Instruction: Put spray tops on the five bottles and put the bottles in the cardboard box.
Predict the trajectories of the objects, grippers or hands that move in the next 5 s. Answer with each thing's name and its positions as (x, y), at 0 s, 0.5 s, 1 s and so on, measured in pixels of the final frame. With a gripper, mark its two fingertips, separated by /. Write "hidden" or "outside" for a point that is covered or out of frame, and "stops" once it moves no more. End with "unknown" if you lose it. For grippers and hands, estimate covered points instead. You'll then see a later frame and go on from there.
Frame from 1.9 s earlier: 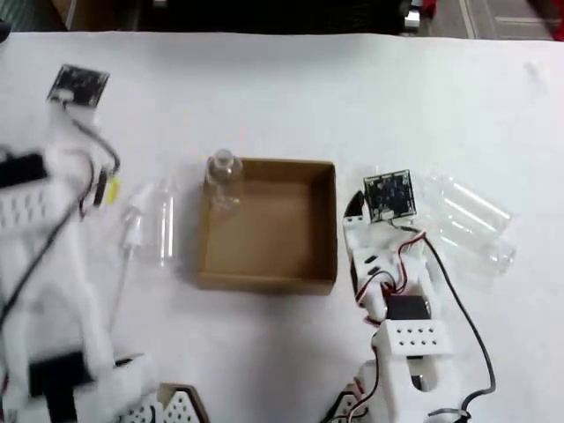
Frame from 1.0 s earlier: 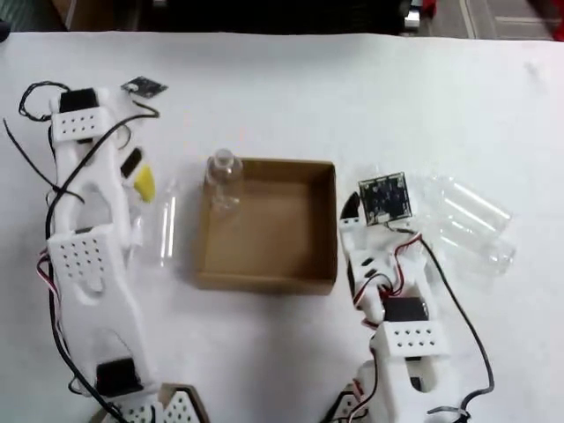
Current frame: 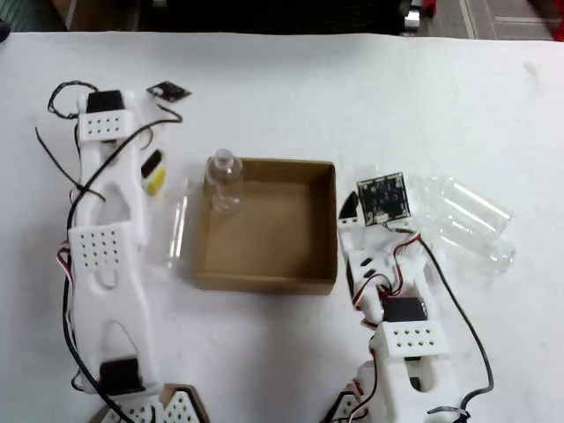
white spray top: (143, 198) (141, 194) hidden (199, 92) (191, 109) (209, 122) (263, 129) (278, 137) (282, 145) (252, 125) (199, 85)
clear plastic bottle: (177, 226) (165, 224) (164, 224) (164, 224) (164, 224) (164, 224) hidden hidden hidden hidden (164, 224)
left gripper: (137, 193)/(151, 196) (136, 189)/(149, 192) (134, 132)/(148, 135) (192, 64)/(220, 78) (179, 74)/(213, 92) (191, 80)/(227, 100) (243, 81)/(274, 99) (263, 97)/(292, 112) (259, 114)/(287, 129) (229, 98)/(257, 111) (186, 60)/(214, 69)
right gripper: (354, 191)/(360, 191) (354, 191)/(360, 191) (354, 191)/(360, 191) (368, 186)/(374, 186) (307, 217)/(313, 212) (260, 239)/(266, 232) (236, 248)/(243, 240) (253, 221)/(263, 213) (274, 186)/(284, 179) (287, 190)/(293, 185) (294, 220)/(299, 216)

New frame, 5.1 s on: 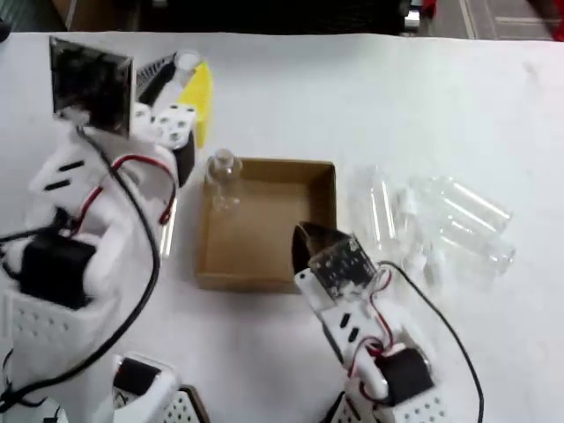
white spray top: (189, 78) (195, 90) (183, 95) (193, 94) (210, 97) (208, 99) (202, 105) (208, 116) (213, 129) (219, 143) (223, 148)
left gripper: (177, 53)/(205, 61) (181, 68)/(207, 71) (170, 75)/(194, 77) (180, 72)/(204, 74) (198, 75)/(221, 78) (196, 78)/(219, 80) (189, 84)/(213, 85) (195, 94)/(218, 96) (201, 108)/(223, 110) (206, 123)/(227, 125) (210, 129)/(240, 132)
right gripper: (295, 226)/(300, 222) (309, 220)/(315, 219) (309, 222)/(315, 220) stops

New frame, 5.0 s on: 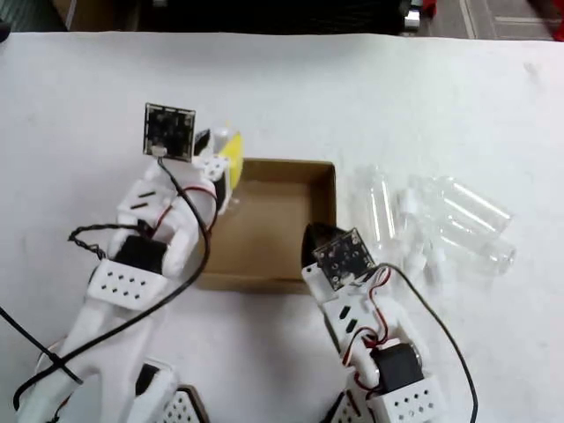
clear plastic bottle: hidden hidden hidden hidden (164, 224) (160, 223) (153, 219) (158, 217) (160, 217) (164, 215) (157, 205)
left gripper: (210, 129)/(240, 132) (195, 121)/(230, 122) (177, 137)/(212, 138) (159, 153)/(195, 155) (141, 169)/(177, 172) (146, 193)/(185, 194) (137, 191)/(168, 193) (148, 201)/(188, 203) (149, 201)/(187, 203) (152, 202)/(187, 205) (145, 182)/(177, 184)

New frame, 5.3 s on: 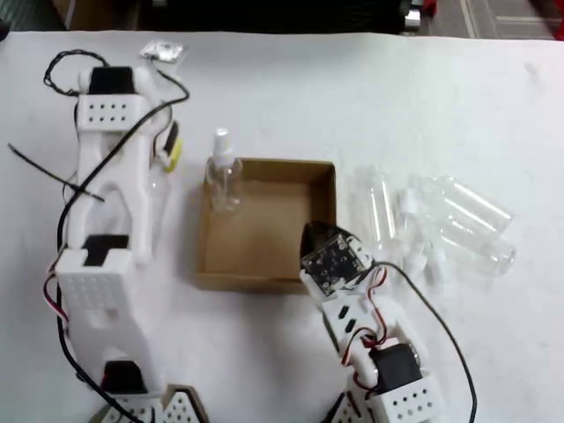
clear plastic bottle: (153, 199) (145, 192) (166, 178) (240, 171) (303, 181) (299, 174) (272, 172) (273, 182) hidden hidden hidden
left gripper: (141, 171)/(171, 172) (132, 155)/(163, 156) (152, 133)/(181, 137) (223, 135)/(250, 147) (296, 147)/(321, 164) (289, 143)/(312, 158) (269, 137)/(292, 145) (272, 142)/(298, 149) (265, 145)/(291, 152) (260, 148)/(285, 154) (256, 150)/(282, 156)
right gripper: (306, 224)/(311, 221) (306, 224)/(311, 221) (308, 224)/(313, 222) (315, 224)/(321, 221) (283, 222)/(289, 217) (308, 204)/(314, 200) (359, 195)/(365, 194) (393, 178)/(398, 178) (384, 176)/(389, 176) (378, 175)/(383, 175) (377, 175)/(383, 175)

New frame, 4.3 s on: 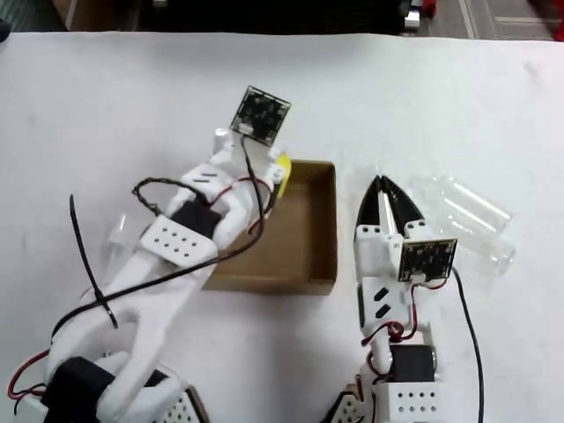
left gripper: (261, 147)/(286, 153) (258, 149)/(283, 155) (254, 151)/(280, 157) (254, 152)/(282, 159) (254, 152)/(285, 160) (253, 152)/(293, 163) (254, 129)/(298, 142) (256, 106)/(304, 121) (122, 197)/(149, 202) (88, 235)/(116, 237) (99, 233)/(137, 232)
right gripper: (378, 175)/(383, 175) (378, 175)/(383, 175) (377, 175)/(383, 175) (374, 175)/(379, 175) (372, 175)/(377, 175) (372, 175)/(377, 175) (372, 175)/(377, 175) (372, 175)/(377, 175) (367, 178)/(372, 178) (364, 179)/(370, 179) (358, 180)/(364, 180)

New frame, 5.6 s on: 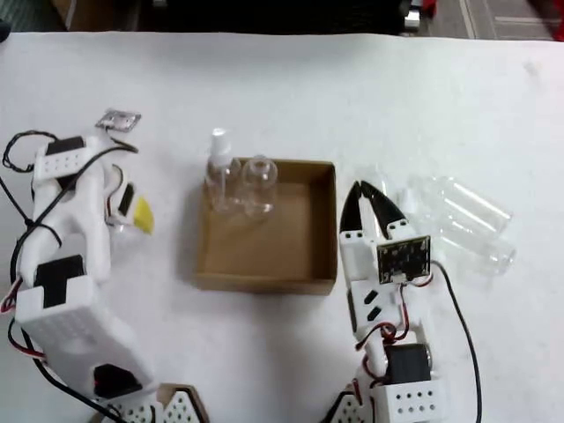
white spray top: (112, 244) (115, 243) (118, 241) (114, 239) (111, 230) (114, 221) (117, 216) (121, 212) (125, 208) (130, 206) (135, 204)
left gripper: (107, 236)/(150, 234) (108, 240)/(145, 238) (112, 241)/(147, 240) (110, 236)/(134, 237) (107, 225)/(125, 227) (110, 211)/(128, 216) (114, 200)/(136, 207) (117, 189)/(144, 198) (121, 180)/(152, 190) (126, 178)/(156, 188) (131, 176)/(160, 186)

